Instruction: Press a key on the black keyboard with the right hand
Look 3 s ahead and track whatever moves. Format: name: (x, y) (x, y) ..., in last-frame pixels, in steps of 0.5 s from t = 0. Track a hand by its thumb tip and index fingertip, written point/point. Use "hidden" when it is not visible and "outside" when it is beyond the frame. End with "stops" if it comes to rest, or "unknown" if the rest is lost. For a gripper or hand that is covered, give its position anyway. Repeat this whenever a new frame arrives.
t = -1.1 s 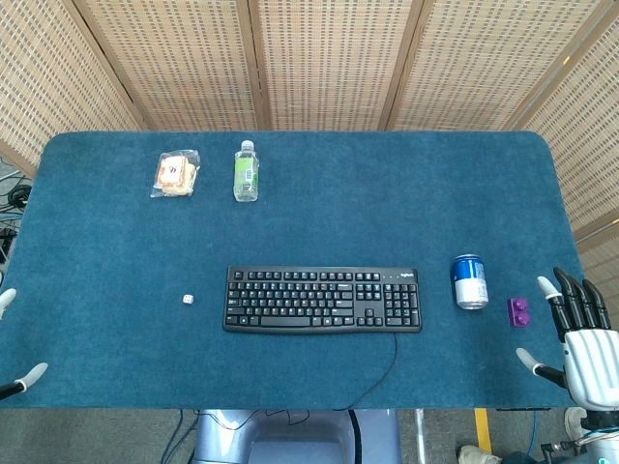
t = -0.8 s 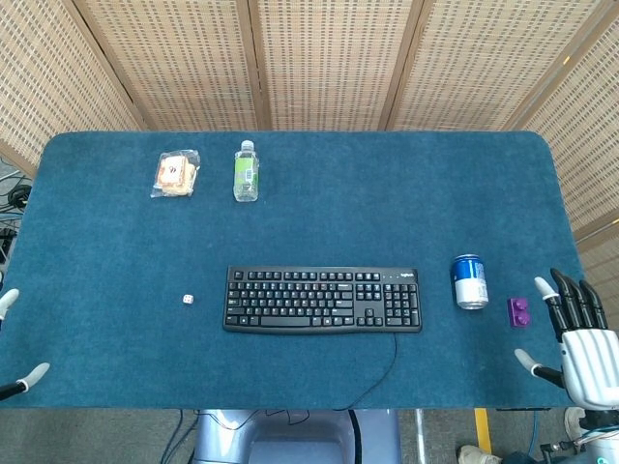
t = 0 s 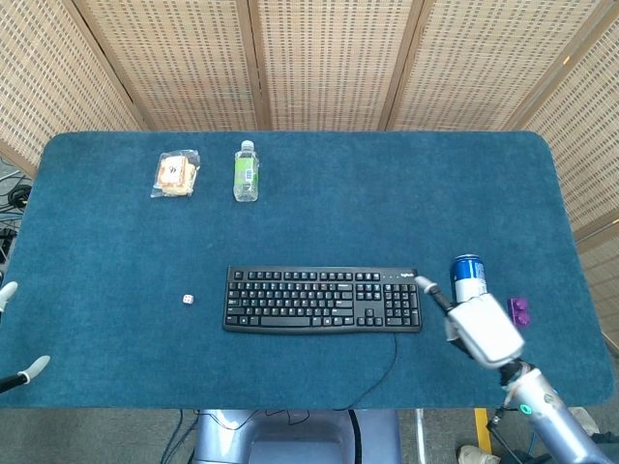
right robot hand: (452, 322)/(419, 279) (408, 332)/(370, 305) (396, 334)/(367, 314) (396, 332)/(369, 313) (398, 331)/(371, 312) (399, 322)/(371, 298) (399, 302)/(368, 263)

